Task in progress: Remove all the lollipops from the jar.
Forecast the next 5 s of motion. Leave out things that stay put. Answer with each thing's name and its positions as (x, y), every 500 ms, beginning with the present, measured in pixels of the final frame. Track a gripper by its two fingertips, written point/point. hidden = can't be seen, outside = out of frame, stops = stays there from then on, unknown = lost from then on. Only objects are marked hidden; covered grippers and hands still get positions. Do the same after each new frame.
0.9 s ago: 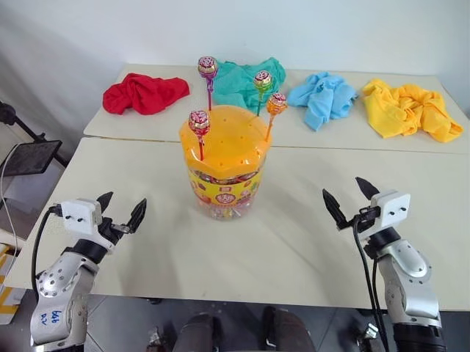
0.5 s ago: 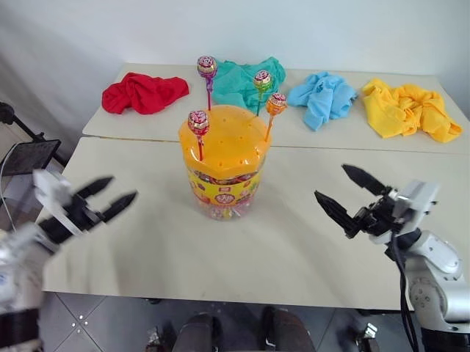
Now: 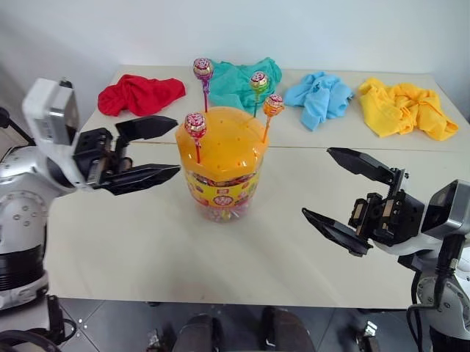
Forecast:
red lollipop: (196, 133) (187, 127) (162, 120) (103, 219) (98, 222) (94, 225) (94, 224) (82, 232) (91, 225) (90, 227) (88, 228)
purple lollipop: (204, 79) (201, 79) (202, 78) (208, 78) (206, 77) (201, 76) (201, 73) (114, 105) (136, 198) (143, 216) (143, 215)
orange lollipop: (271, 114) (269, 114) (270, 114) (275, 114) (274, 113) (269, 112) (269, 112) (257, 112) (269, 112) stops
green lollipop: (258, 90) (256, 89) (257, 89) (262, 89) (260, 88) (256, 87) (257, 86) (243, 87) (255, 87) stops
left gripper: (178, 122)/(181, 168) (191, 121)/(199, 146) (170, 119)/(174, 122) (115, 203)/(118, 207) (150, 140)/(155, 152) (187, 86)/(196, 103) (204, 84)/(208, 88) (117, 111)/(120, 115) (130, 201)/(136, 208) (123, 152)/(132, 168) (130, 127)/(137, 149)
right gripper: (327, 150)/(302, 209) (326, 146)/(298, 201) (315, 151)/(295, 208) (300, 197)/(301, 254) (347, 153)/(328, 201) (387, 118)/(350, 158) (380, 118)/(342, 157) (319, 148)/(306, 206) (300, 185)/(298, 237) (294, 117)/(279, 155) (268, 117)/(258, 137)

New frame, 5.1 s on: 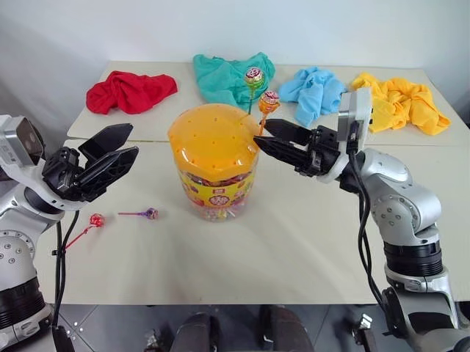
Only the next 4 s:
red lollipop: (88, 228) (94, 225) (82, 234) (85, 231) (82, 232) (85, 231) (88, 229) (81, 235) (83, 233)
orange lollipop: (267, 111) (345, 94) (364, 217) (362, 220) (358, 220) (362, 221) (365, 221) (358, 218) (358, 219)
green lollipop: (253, 86) (264, 87) (247, 89) (250, 88) (247, 87) (285, 53) (388, 197) (393, 229) (394, 230)
left gripper: (133, 125)/(138, 148) (143, 144)/(148, 175) (164, 178)/(165, 216) (135, 138)/(142, 161) (137, 135)/(143, 154) (148, 137)/(156, 164) (169, 171)/(173, 210) (162, 182)/(170, 218) (137, 187)/(154, 214)
right gripper: (262, 122)/(253, 138) (336, 106)/(331, 110) (368, 218)/(365, 224) (296, 118)/(288, 135) (246, 98)/(231, 114) (270, 66)/(266, 70) (385, 202)/(382, 205) (367, 207)/(361, 227) (322, 184)/(315, 222)

